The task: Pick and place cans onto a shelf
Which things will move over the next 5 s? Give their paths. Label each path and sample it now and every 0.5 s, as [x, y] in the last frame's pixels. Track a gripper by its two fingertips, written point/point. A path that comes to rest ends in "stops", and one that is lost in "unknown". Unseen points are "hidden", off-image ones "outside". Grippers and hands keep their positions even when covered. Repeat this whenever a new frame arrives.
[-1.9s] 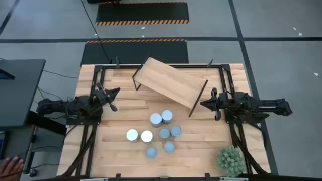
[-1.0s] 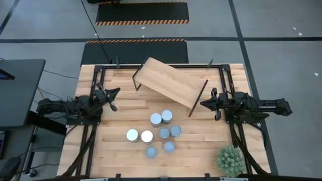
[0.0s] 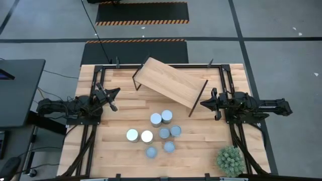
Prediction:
robot's left gripper: [120, 88]/[121, 89] [120, 88]/[121, 89] [120, 88]/[121, 89] [120, 88]/[121, 89] [119, 87]/[119, 88] [115, 84]/[115, 84] [107, 84]/[107, 84] [115, 83]/[113, 87] [117, 84]/[115, 90] [116, 91]/[114, 98] [116, 93]/[114, 100]
robot's right gripper: [200, 103]/[200, 102] [200, 103]/[200, 102] [200, 101]/[200, 100] [211, 88]/[211, 88] [220, 81]/[219, 81] [224, 75]/[223, 75] [209, 79]/[208, 79] [192, 85]/[192, 85] [176, 95]/[176, 92] [163, 104]/[164, 99] [159, 115]/[161, 108]

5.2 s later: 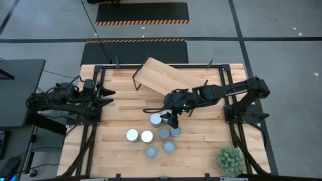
robot's left gripper: [116, 93]/[114, 100] [116, 92]/[114, 99] [116, 92]/[115, 99] [118, 93]/[116, 100] [118, 93]/[117, 100] [118, 93]/[117, 100] [122, 94]/[122, 101] [122, 90]/[123, 95] [122, 85]/[125, 93] [119, 85]/[122, 92] [119, 87]/[122, 94]
robot's right gripper: [160, 117]/[161, 109] [162, 121]/[163, 113] [164, 125]/[164, 117] [170, 135]/[170, 125] [174, 134]/[174, 122] [167, 125]/[167, 113] [156, 119]/[155, 107] [152, 116]/[150, 104] [151, 117]/[149, 106] [156, 116]/[154, 105] [161, 119]/[157, 109]

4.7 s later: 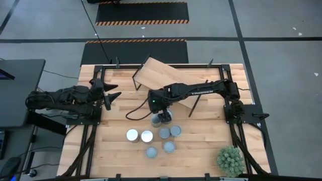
tin can with blue and yellow label: [167, 117] [167, 117] [167, 117] [167, 117] [166, 118] [164, 116] [161, 112] [163, 106] [172, 97] [181, 88] [191, 82]
robot's right gripper: [158, 116]/[155, 106] [164, 121]/[160, 109] [167, 122]/[163, 110] [170, 123]/[165, 111] [169, 122]/[165, 113] [167, 122]/[163, 112] [163, 117]/[160, 107] [162, 112]/[159, 102] [165, 103]/[166, 92] [175, 87]/[180, 78] [190, 84]/[197, 78]

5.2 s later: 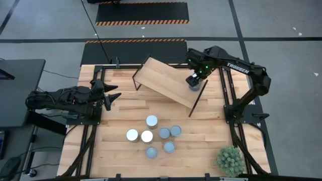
robot's right gripper: [192, 84]/[200, 79] [193, 79]/[202, 75] [194, 81]/[204, 77] [194, 83]/[204, 78] [193, 82]/[204, 77] [192, 81]/[203, 76] [191, 81]/[202, 76] [191, 81]/[202, 76] [192, 74]/[203, 68] [183, 72]/[191, 63] [166, 92]/[169, 80]

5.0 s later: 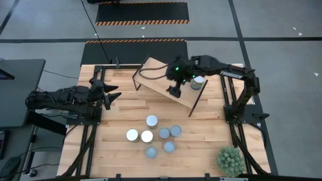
robot's left gripper: [119, 87]/[122, 93] [120, 93]/[121, 100] [118, 96]/[118, 103] [117, 93]/[116, 99] [114, 92]/[113, 98] [113, 90]/[113, 96] stops
robot's right gripper: [166, 92]/[169, 80] [155, 110]/[157, 97] [147, 114]/[150, 101] [143, 122]/[144, 108] [149, 124]/[146, 110] [151, 128]/[146, 116] [152, 129]/[147, 117] [151, 128]/[146, 116] [145, 126]/[142, 114] [144, 127]/[141, 114] [148, 127]/[144, 115]

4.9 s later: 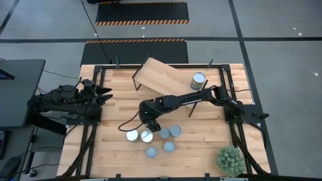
tin can with pale label: hidden hidden [147, 112] [149, 105] [155, 91] [164, 82] [173, 77] [183, 73] [188, 74] stops
robot's right gripper: [147, 127]/[143, 114] [148, 125]/[145, 116] [146, 116]/[145, 106] [144, 107]/[145, 97] [150, 95]/[153, 85] [164, 78]/[171, 69] [169, 71]/[177, 63] [177, 72]/[186, 66] [183, 73]/[191, 67] stops

